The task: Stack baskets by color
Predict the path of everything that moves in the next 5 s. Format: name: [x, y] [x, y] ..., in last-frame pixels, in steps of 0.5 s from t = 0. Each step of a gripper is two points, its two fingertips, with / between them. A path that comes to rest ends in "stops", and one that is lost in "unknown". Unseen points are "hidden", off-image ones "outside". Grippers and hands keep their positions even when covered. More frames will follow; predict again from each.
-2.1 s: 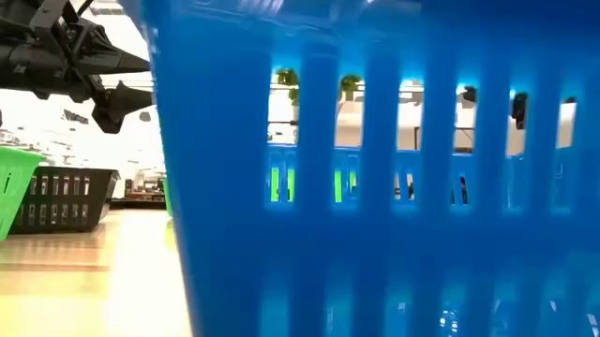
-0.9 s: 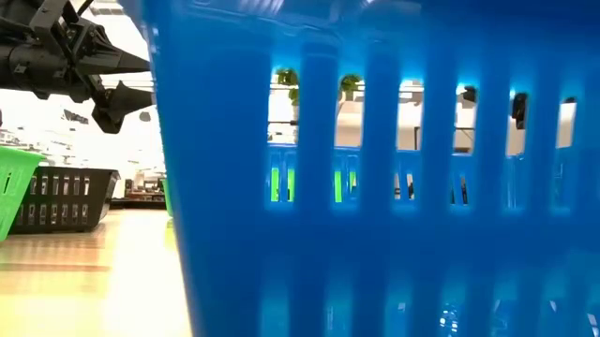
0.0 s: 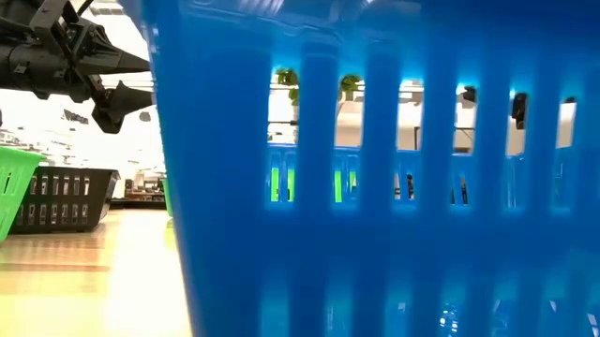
left gripper: [153, 66]/[159, 98] [167, 77]/[169, 99] [167, 75]/[163, 108] [163, 75]/[161, 110] [157, 80]/[155, 113] [145, 5]/[149, 55] [148, 0]/[145, 21] [158, 0]/[142, 29] [160, 0]/[141, 34] stops
right gripper: [448, 64]/[450, 92] [448, 64]/[450, 92] [448, 62]/[450, 92] [450, 58]/[454, 95] [450, 58]/[454, 95] outside outside [413, 103]/[435, 131] [351, 145]/[377, 158] [333, 148]/[361, 160] [402, 86]/[421, 110]

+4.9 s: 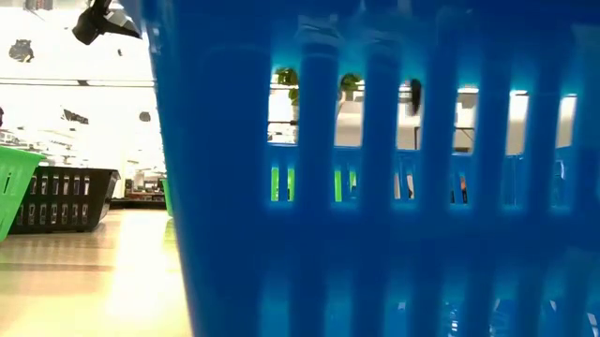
blue plastic basket: hidden hidden hidden hidden hidden hidden hidden [478, 178] [377, 124] [354, 142] [354, 161]
right gripper: [370, 84]/[389, 108] [530, 94]/[548, 117] [530, 126]/[553, 145] [502, 145]/[534, 159] [492, 126]/[534, 136] [497, 140]/[539, 164] [497, 159]/[530, 168] [492, 157]/[502, 161] [411, 122]/[417, 126] [385, 141]/[391, 145] [386, 162]/[392, 166]

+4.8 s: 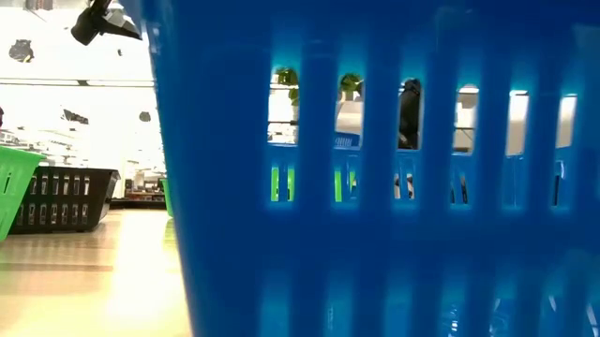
black plastic basket: hidden hidden hidden hidden hidden hidden hidden hidden hidden [446, 120] [458, 133]
right gripper: [386, 159]/[392, 163] [386, 167]/[393, 171] [380, 164]/[405, 172] [377, 94]/[396, 122] outside outside outside outside outside [492, 122]/[497, 126] [494, 132]/[499, 137]

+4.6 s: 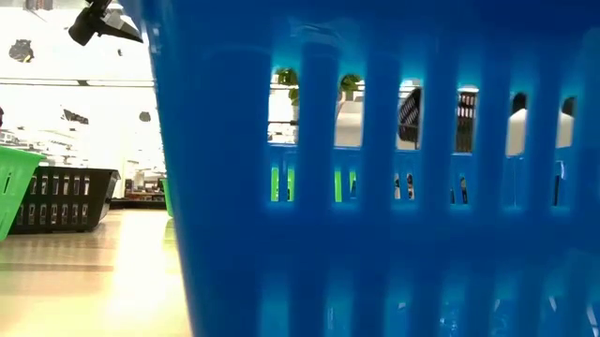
black plastic basket: [446, 120] [460, 136] [474, 152] [486, 165] hidden hidden hidden hidden hidden hidden hidden
left gripper: [164, 0]/[143, 42] [164, 0]/[143, 42] [164, 0]/[143, 42] [164, 0]/[143, 42] [164, 0]/[143, 42] [164, 0]/[143, 42] [166, 6]/[146, 45] [176, 36]/[157, 72] outside outside outside
right gripper: [492, 122]/[497, 126] [494, 135]/[500, 139] [496, 148]/[502, 152] [499, 159]/[510, 162] [511, 156]/[537, 159] [500, 143]/[536, 147] [436, 106]/[462, 124] [387, 119]/[404, 143] [349, 132]/[362, 151] [324, 150]/[336, 162] [328, 164]/[335, 168]

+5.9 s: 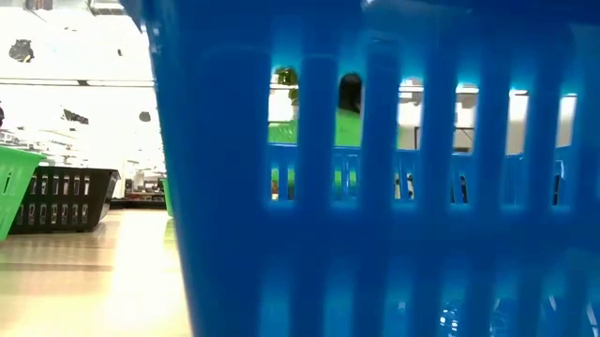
right gripper: [323, 126]/[330, 131] [246, 103]/[251, 108] [248, 142]/[254, 146] [244, 164]/[252, 168] [240, 171]/[248, 176] [240, 173]/[248, 178] [241, 172]/[250, 177] [236, 139]/[257, 156] [238, 113]/[257, 137] [241, 131]/[260, 152] outside

